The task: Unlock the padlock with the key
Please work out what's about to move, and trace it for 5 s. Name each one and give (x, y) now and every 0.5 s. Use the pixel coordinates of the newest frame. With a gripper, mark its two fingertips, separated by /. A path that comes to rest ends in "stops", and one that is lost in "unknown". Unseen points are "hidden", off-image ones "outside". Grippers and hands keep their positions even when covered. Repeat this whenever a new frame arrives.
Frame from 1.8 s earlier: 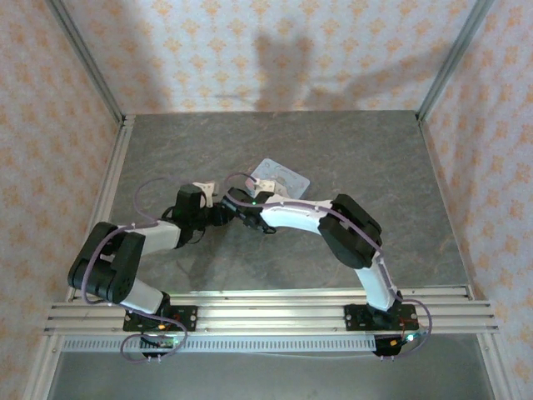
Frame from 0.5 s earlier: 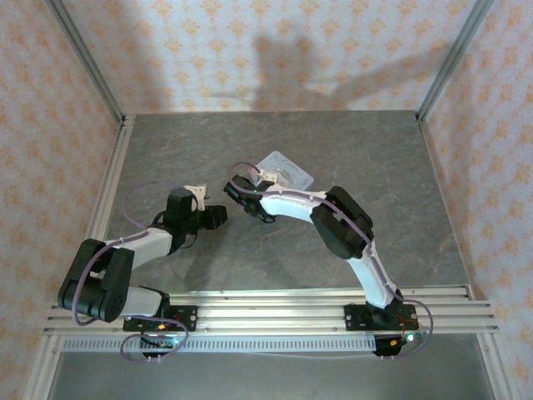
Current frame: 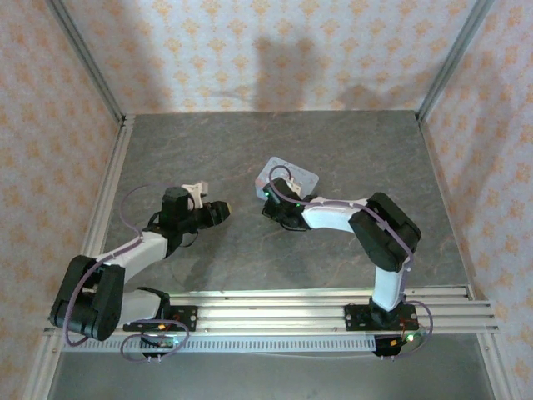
light blue cartoon tin box: (286, 182) (284, 173) (280, 171) (280, 171) (280, 171) (280, 171) (280, 171) (279, 174) (277, 180) (275, 184) (275, 184)
robot's left gripper: (223, 210)/(230, 208) (239, 215)/(243, 211) (250, 202)/(252, 199) (253, 199)/(255, 194) (251, 204)/(252, 199) (255, 204)/(256, 200) (257, 201)/(258, 198) (258, 200)/(258, 200) (263, 213)/(263, 213) stops
robot's right gripper: (270, 208)/(272, 209) (262, 198)/(263, 199) (259, 196)/(260, 197) (259, 196)/(260, 197) (259, 196)/(260, 198) (259, 196)/(260, 197) (259, 196)/(260, 197) (260, 196)/(261, 197) (263, 208)/(269, 213) (268, 213)/(276, 220) (270, 211)/(279, 218)

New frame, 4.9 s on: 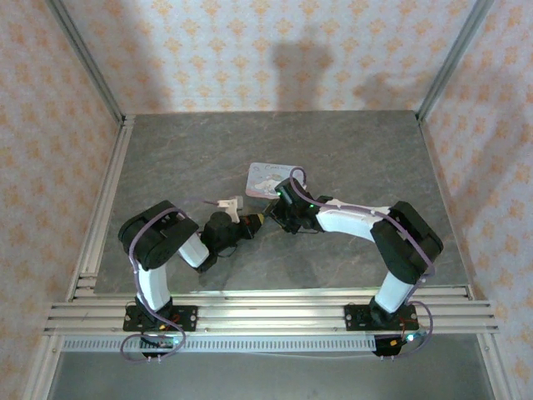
small metal keys on a ring: hidden hidden hidden hidden hidden hidden (276, 227) (279, 224) (285, 221) (288, 220) (287, 213)
robot's left gripper: (261, 217)/(261, 217) (262, 217)/(262, 217) (262, 219)/(262, 219) (263, 218)/(263, 218) (262, 221)/(262, 221) (256, 215)/(264, 219) (245, 218)/(255, 221) (258, 200)/(267, 201) (262, 196)/(270, 196) (261, 196)/(269, 196) (252, 201)/(260, 201)
robot's right gripper: (270, 212)/(278, 220) (275, 197)/(283, 207) (267, 210)/(275, 219) (266, 211)/(274, 218) (269, 214)/(269, 214) (278, 216)/(278, 216) (283, 218)/(283, 218) (282, 218)/(282, 218) (288, 214)/(289, 214) (292, 211)/(292, 211) (293, 206)/(293, 206)

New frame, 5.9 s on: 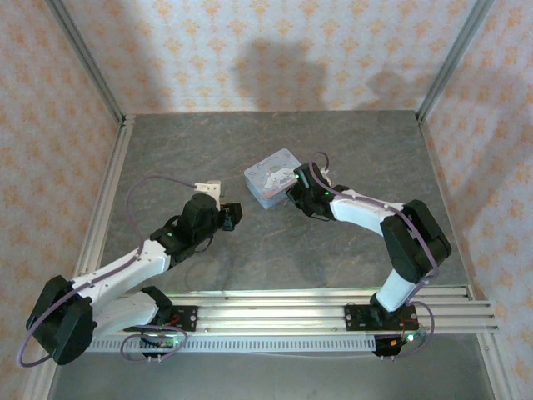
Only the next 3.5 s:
small metal keys on a ring: (286, 202) hidden (257, 248) (259, 247) (264, 247) stops
robot's left gripper: (228, 205)/(239, 205) (190, 207)/(221, 207) (172, 218)/(204, 216) (174, 220)/(206, 219) (162, 179)/(197, 180) (157, 184)/(187, 185) (162, 188)/(191, 186) (163, 185)/(192, 184)
robot's right gripper: (294, 194)/(294, 195) (299, 191)/(300, 191) (256, 230)/(257, 230) (263, 227)/(277, 228) (335, 182)/(369, 190) (382, 195)/(413, 208) (371, 190)/(400, 200) (370, 178)/(398, 188)

